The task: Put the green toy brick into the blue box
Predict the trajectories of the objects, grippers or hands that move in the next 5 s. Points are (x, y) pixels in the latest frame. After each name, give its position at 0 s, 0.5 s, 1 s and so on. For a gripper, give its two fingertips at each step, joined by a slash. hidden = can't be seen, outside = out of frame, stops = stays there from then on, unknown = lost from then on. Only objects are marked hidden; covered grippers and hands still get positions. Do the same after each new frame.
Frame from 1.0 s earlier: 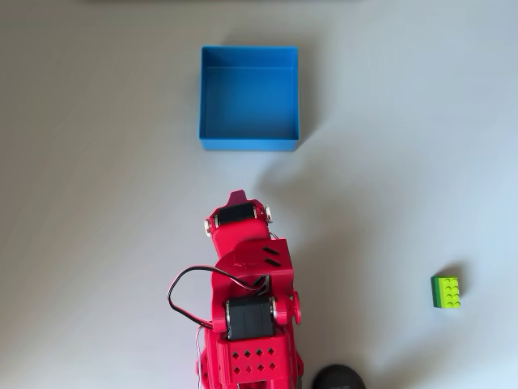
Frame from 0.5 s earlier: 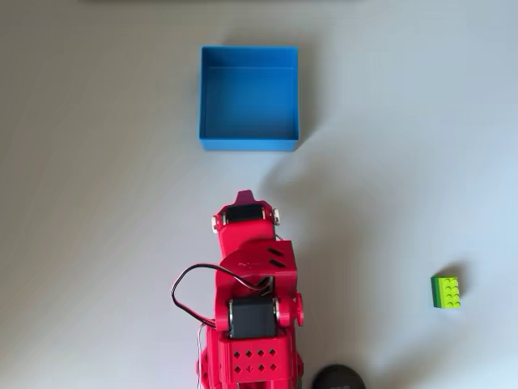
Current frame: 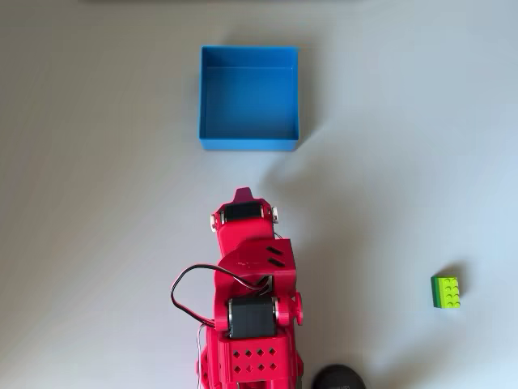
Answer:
green toy brick: (446, 292) (446, 292) (446, 292) hidden hidden (446, 292) (442, 287) (436, 281) (404, 219) hidden hidden
red gripper: (243, 190)/(244, 194) (265, 185)/(265, 190) (357, 202)/(350, 216) (417, 237)/(398, 260) (443, 274)/(432, 305) (447, 275)/(445, 312) (443, 272)/(444, 306) (435, 268)/(439, 297) (405, 206)/(402, 233) (324, 124)/(320, 151) (256, 98)/(258, 123)

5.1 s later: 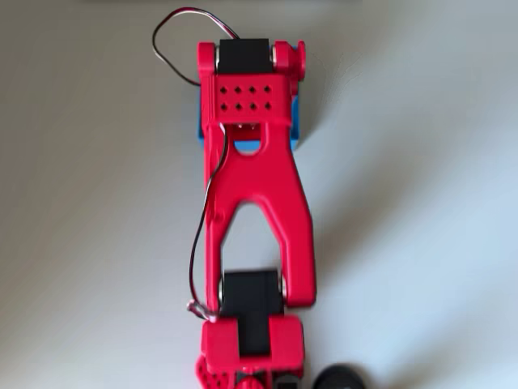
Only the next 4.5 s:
red gripper: (244, 96)/(247, 120) (240, 93)/(244, 118) (238, 88)/(243, 119) (236, 82)/(242, 120) (232, 94)/(240, 130) (236, 154)/(240, 174) (240, 187)/(241, 195) stops

